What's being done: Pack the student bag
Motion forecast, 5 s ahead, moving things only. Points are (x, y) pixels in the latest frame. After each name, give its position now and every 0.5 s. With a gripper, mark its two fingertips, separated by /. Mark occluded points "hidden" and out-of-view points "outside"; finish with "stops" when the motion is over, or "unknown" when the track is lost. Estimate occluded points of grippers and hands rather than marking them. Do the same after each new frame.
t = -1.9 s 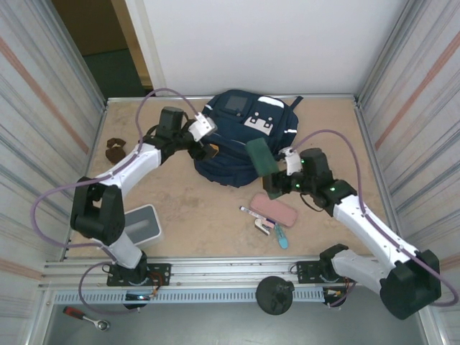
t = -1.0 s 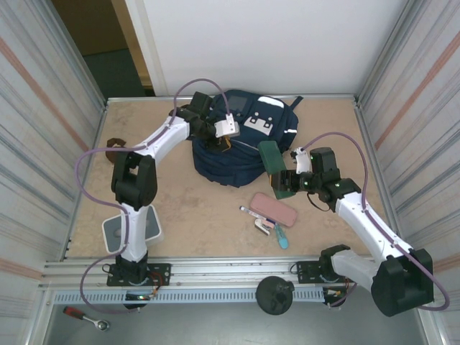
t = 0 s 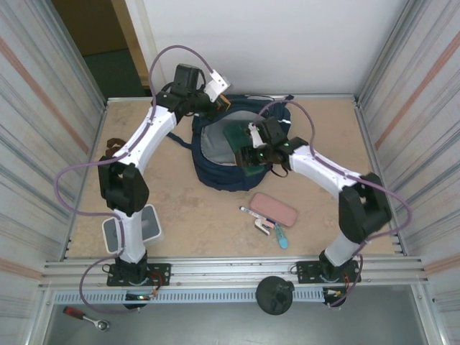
dark green notebook: (244, 149) (231, 139) (224, 136) (222, 140) (218, 136) stops
pink pencil case: (274, 209) (274, 209) (274, 209) (274, 209) (274, 209) (274, 209) (274, 209) (274, 209) (274, 210) (283, 207) (289, 205)
robot's right gripper: (239, 159)/(253, 155) (225, 146)/(240, 143) (222, 143)/(240, 141) (231, 157)/(236, 156) (226, 144)/(230, 144) (236, 154)/(250, 152) (250, 201)/(273, 193) (255, 216)/(278, 205) (258, 210)/(281, 201) (274, 193)/(298, 192) (275, 203)/(300, 204)

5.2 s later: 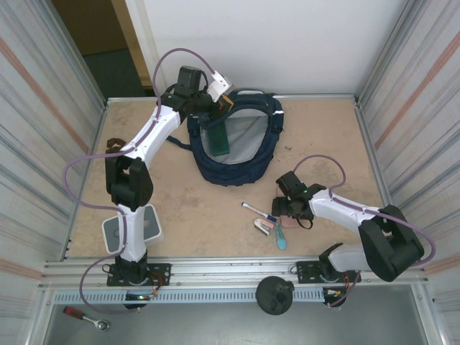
pink pencil case: (289, 206) (268, 180) (247, 155) (241, 148) (239, 146) (238, 145) (238, 144) (238, 144) (240, 143) (241, 136) (242, 130)
robot's right gripper: (278, 210)/(300, 212) (279, 200)/(297, 200) (240, 159)/(257, 158) (233, 144)/(250, 146) (237, 160)/(255, 160) (234, 166)/(242, 165) (235, 149)/(242, 149) (224, 158)/(232, 157) (229, 169)/(237, 168) (237, 158)/(243, 158) (234, 144)/(240, 144)

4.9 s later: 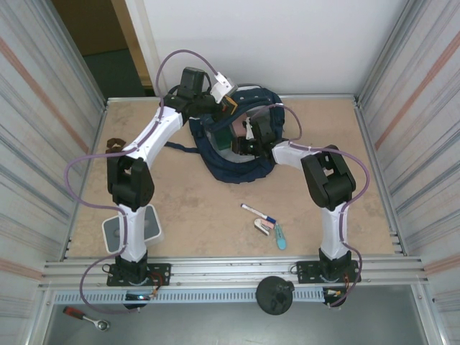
navy blue backpack: (236, 134) (237, 133) (238, 132) (237, 130) (241, 132) (247, 135) (250, 135) stops
robot's left gripper: (236, 106)/(236, 107) (236, 114)/(236, 115) (212, 128)/(224, 135) (201, 137)/(213, 136) (236, 163)/(247, 164) (252, 168)/(263, 178) (202, 137)/(213, 152) (212, 134)/(216, 151) (217, 142)/(218, 155) (218, 152)/(218, 153) (218, 155)/(218, 156)
robot's right gripper: (234, 145)/(240, 145) (253, 153)/(264, 153) (272, 156)/(290, 161) (261, 143)/(277, 150) (276, 144)/(289, 151) (293, 141)/(307, 149) (281, 164)/(292, 170) (302, 144)/(309, 150) (298, 140)/(312, 148) (260, 162)/(275, 162) (238, 167)/(252, 164)

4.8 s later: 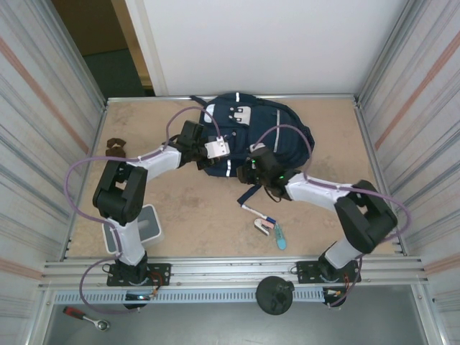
navy blue backpack: (254, 135) (254, 135) (254, 135) (254, 136) (254, 136) (254, 137) (255, 138) (255, 139) (249, 139) (242, 138) (240, 138)
robot's left gripper: (219, 156)/(219, 156) (218, 155)/(219, 155) (219, 155)/(219, 156) (219, 155)/(219, 156) (219, 156)/(219, 156) (220, 156)/(220, 157) (220, 157)/(221, 157) (223, 158)/(223, 159) (211, 155)/(211, 156) (201, 152)/(201, 152) (203, 153)/(203, 153)
robot's right gripper: (242, 170)/(255, 167) (237, 161)/(251, 159) (246, 159)/(252, 158) (249, 159)/(252, 159) (254, 162)/(256, 162) (263, 162)/(264, 162) (263, 164)/(264, 164) (275, 165)/(276, 165) (291, 169)/(292, 169) (277, 171)/(282, 172) (250, 167)/(263, 166)

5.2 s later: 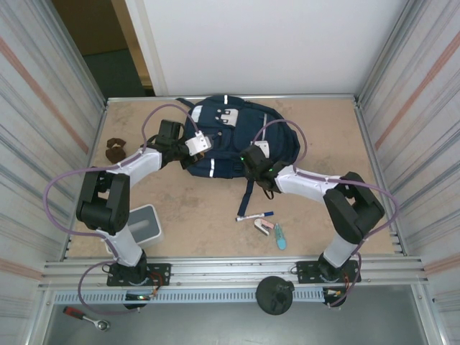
robot's left gripper: (203, 153)/(203, 153) (204, 154)/(204, 154) (204, 154)/(204, 154) (204, 154)/(204, 154) (204, 154)/(204, 154) (204, 154)/(204, 154) (204, 154)/(204, 154) (202, 153)/(203, 153) (199, 144)/(205, 156) (248, 157)/(248, 173) (251, 163)/(251, 165)
robot's right gripper: (252, 166)/(263, 165) (260, 168)/(263, 168) (262, 166)/(266, 166) (263, 164)/(265, 164) (263, 167)/(267, 167) (264, 165)/(267, 165) (270, 164)/(271, 164) (275, 166)/(276, 166) (265, 174)/(265, 174) (264, 173)/(264, 173) (260, 175)/(261, 175)

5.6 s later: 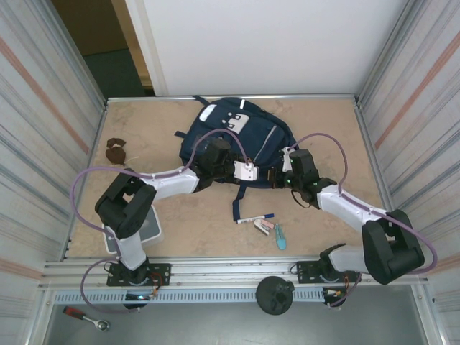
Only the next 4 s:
navy blue backpack: (236, 144) (234, 144) (232, 144) (231, 144) (230, 144) (228, 143) (224, 144) stops
robot's left gripper: (250, 164)/(249, 166) (246, 164)/(246, 166) (234, 162)/(234, 165) (233, 155)/(235, 172) (257, 165)/(256, 178) (248, 171)/(248, 172) (231, 167)/(231, 168) (216, 159)/(219, 170) (239, 160)/(240, 172)
robot's right gripper: (271, 173)/(272, 173) (278, 173)/(278, 173) (274, 173)/(274, 173) (270, 173)/(270, 173) (269, 172)/(270, 172) (268, 176)/(268, 175) (269, 167)/(269, 167) (260, 169)/(261, 169) (260, 169)/(260, 169)

